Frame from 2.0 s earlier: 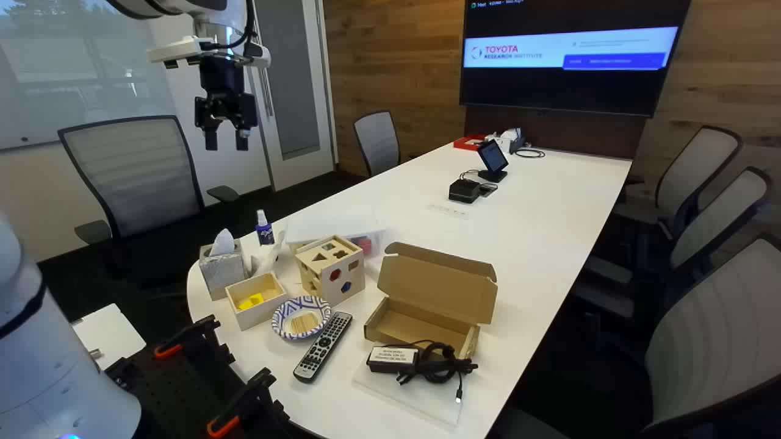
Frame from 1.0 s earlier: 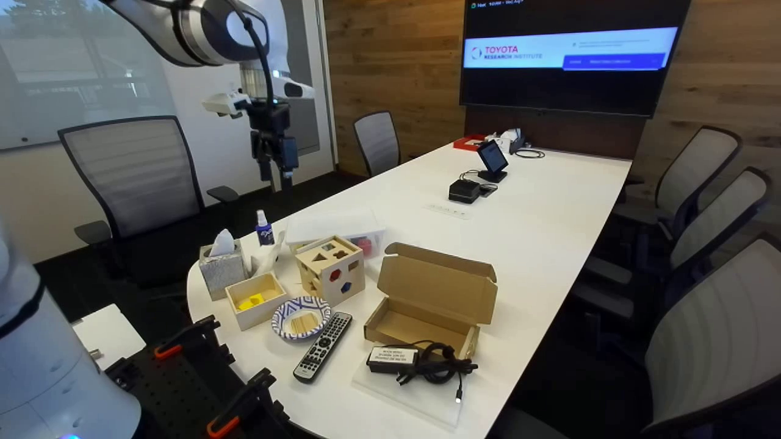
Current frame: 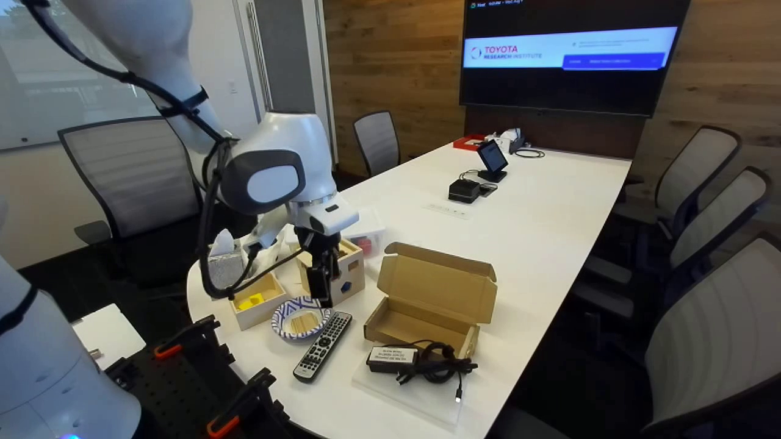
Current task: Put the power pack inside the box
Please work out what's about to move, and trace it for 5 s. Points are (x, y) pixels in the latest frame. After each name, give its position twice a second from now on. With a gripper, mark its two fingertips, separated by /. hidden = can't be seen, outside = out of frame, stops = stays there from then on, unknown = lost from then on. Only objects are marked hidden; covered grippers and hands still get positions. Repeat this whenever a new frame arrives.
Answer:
black power pack with cables: (417, 362) (417, 362) (417, 362) (417, 362) (417, 362) (418, 363) (419, 362) (422, 350) (421, 311) (419, 284) (428, 268)
gripper: (329, 304)/(334, 275) (348, 343)/(359, 309) (356, 352)/(368, 320) (372, 366)/(382, 334) (382, 376)/(390, 344) (386, 381)/(393, 355) (390, 376)/(394, 359) (393, 356)/(398, 339) (396, 307)/(399, 292) (403, 281)/(404, 266) (417, 266)/(417, 251)

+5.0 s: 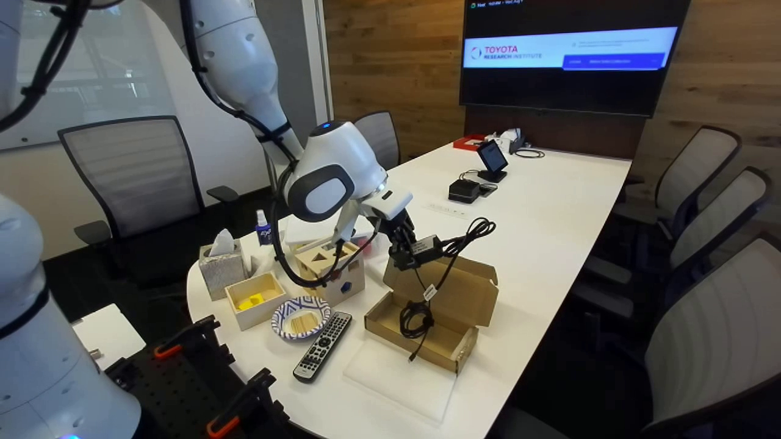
black power pack with cables: (428, 268) (433, 255) (431, 269) (427, 289) (423, 310) (421, 316) (419, 322) (415, 326) (403, 327) (393, 326) (391, 322)
open cardboard box: (434, 302) (434, 302) (434, 302) (434, 302) (434, 302) (434, 305) (434, 308) (432, 310) (425, 312) (418, 313) (416, 313)
white foam sheet: (402, 379) (402, 379) (402, 379) (402, 379) (402, 379) (398, 382) (395, 386) (391, 389) (380, 393) (370, 399) (370, 399)
gripper: (417, 266)/(417, 251) (427, 248)/(426, 233) (409, 267)/(410, 252) (395, 295)/(398, 280) (399, 315)/(403, 299) (400, 328)/(405, 312) (396, 325)/(403, 309) (395, 323)/(402, 308) (382, 324)/(390, 309) (369, 324)/(379, 310) (366, 324)/(380, 306)

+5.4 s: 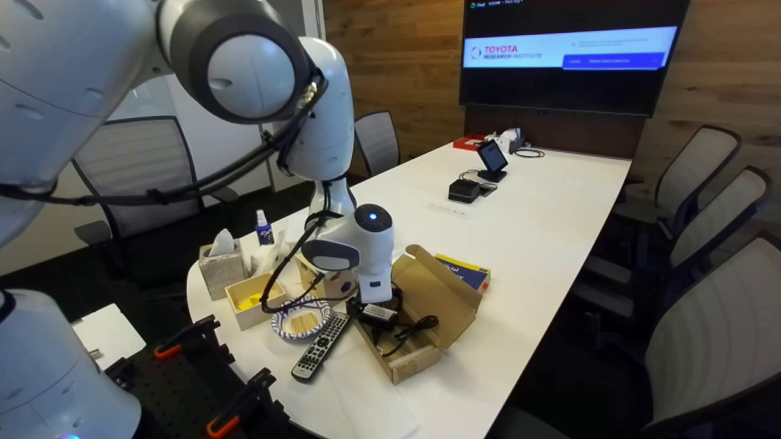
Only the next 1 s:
gripper: (360, 317)/(380, 293) (345, 296)/(363, 271) (334, 262)/(346, 237)

